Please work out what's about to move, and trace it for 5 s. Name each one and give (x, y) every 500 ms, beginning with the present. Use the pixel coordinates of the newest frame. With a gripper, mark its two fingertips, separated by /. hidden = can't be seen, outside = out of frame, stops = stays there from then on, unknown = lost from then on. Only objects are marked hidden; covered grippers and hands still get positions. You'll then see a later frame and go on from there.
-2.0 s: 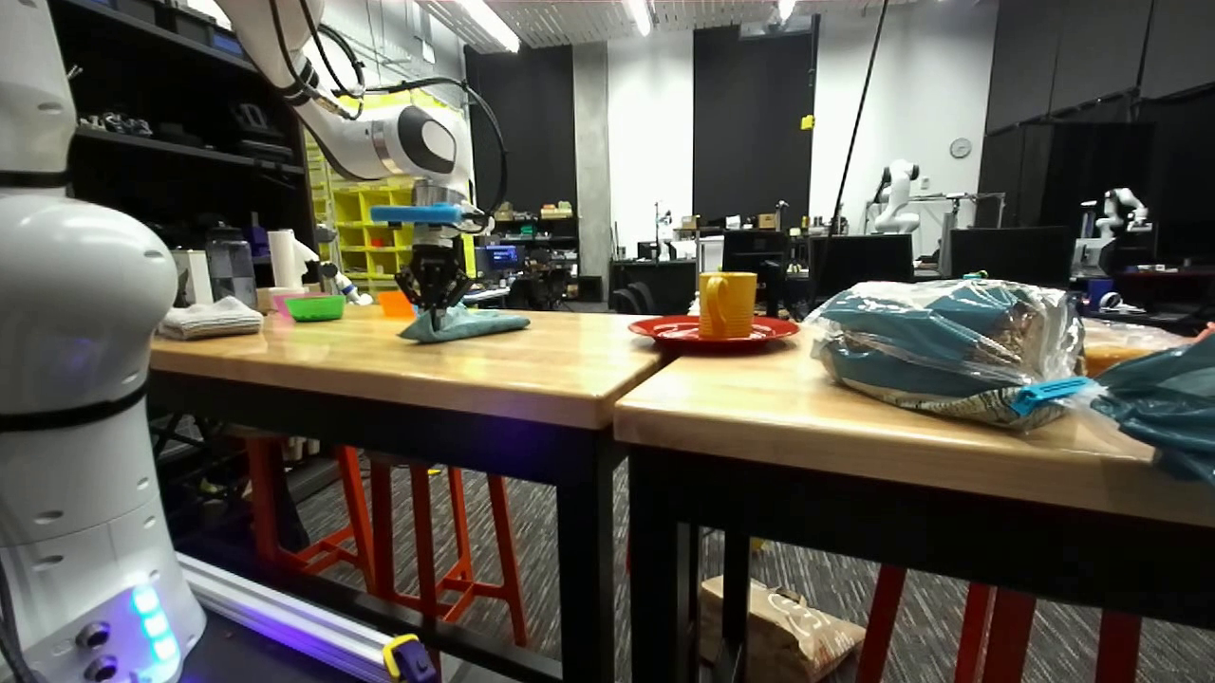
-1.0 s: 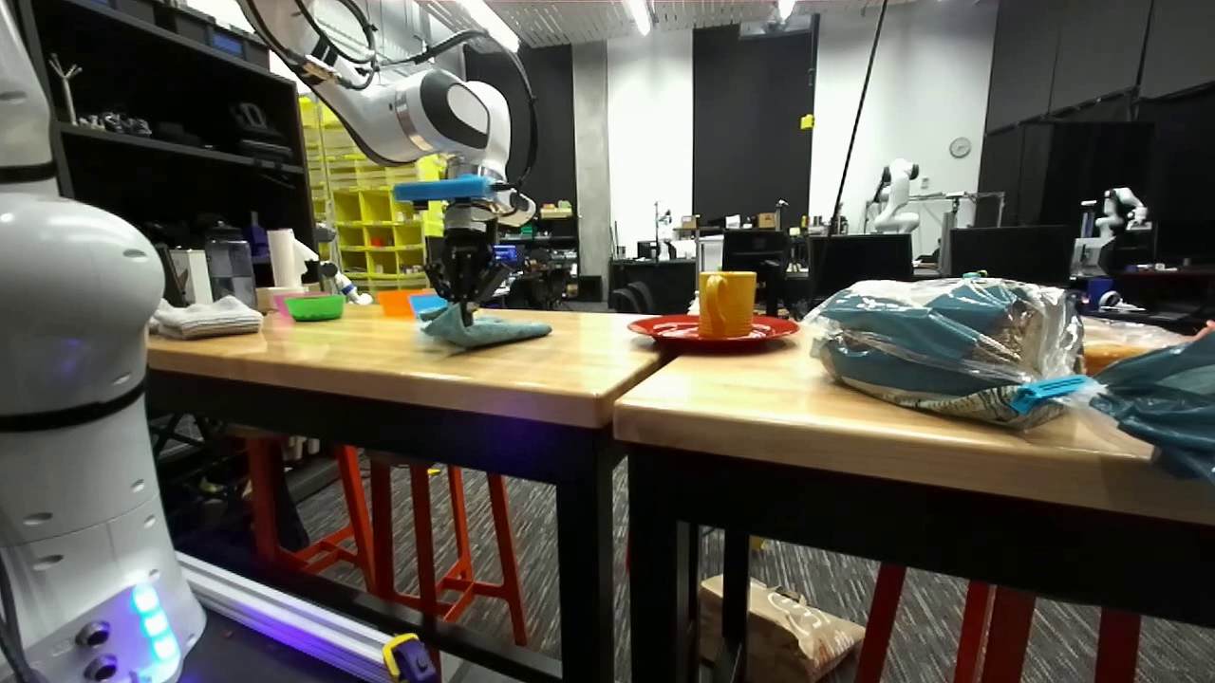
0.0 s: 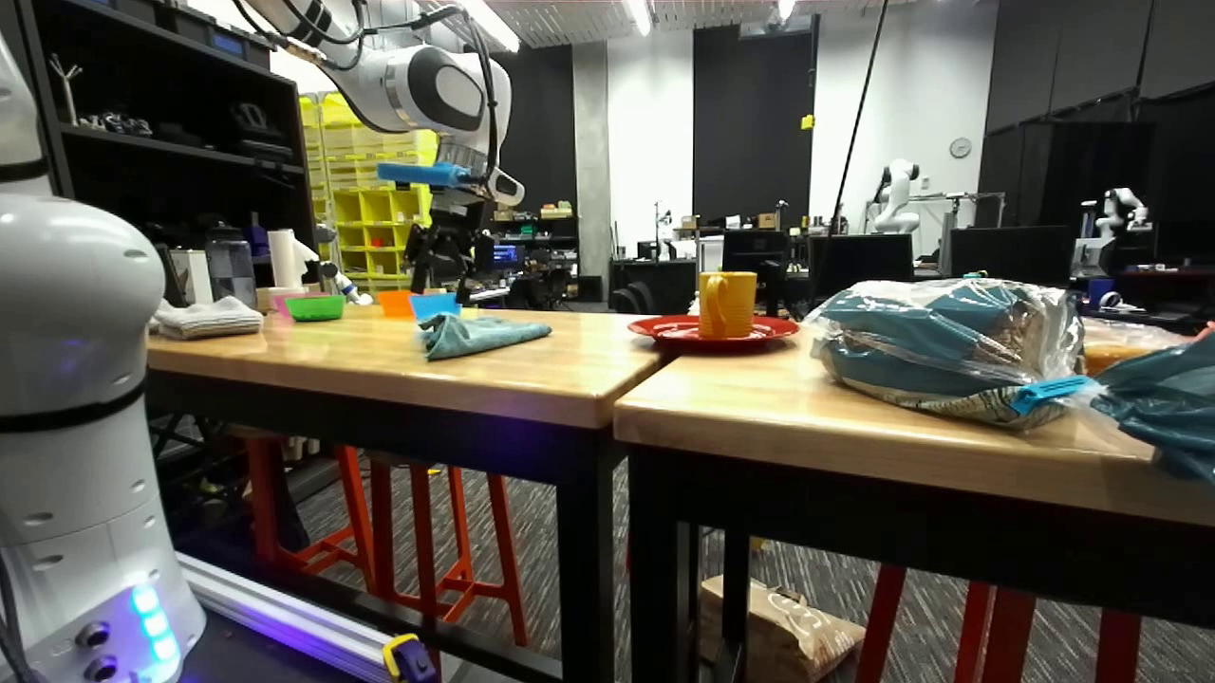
teal cloth: (477, 336) (477, 336) (477, 336) (477, 336) (477, 336) (477, 334) (477, 329) (475, 317) stops
gripper: (460, 306)/(418, 297) (456, 310)/(425, 295) (453, 324)/(428, 308) (444, 335)/(422, 317) (433, 345)/(417, 329) (423, 352)/(419, 347) (431, 335)/(430, 334) (432, 297)/(430, 296) (430, 276)/(428, 276) (438, 287)/(436, 286) (443, 300)/(441, 299)

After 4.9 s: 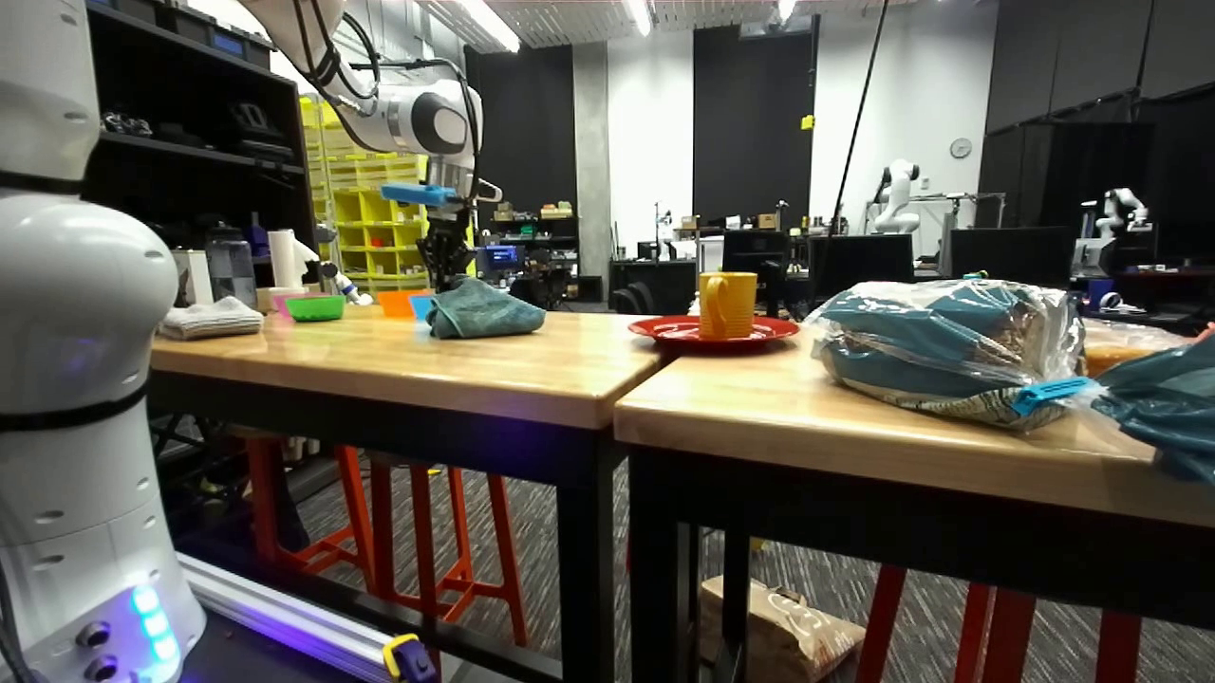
gripper: (443, 296)/(441, 296) (447, 312)/(443, 311) (453, 303)/(432, 297) (465, 280)/(433, 271) (479, 292)/(462, 288) (470, 306)/(469, 306) (462, 329)/(461, 329) (465, 312)/(465, 312) (464, 286)/(463, 286) (466, 276)/(447, 274) (465, 273)/(425, 269)

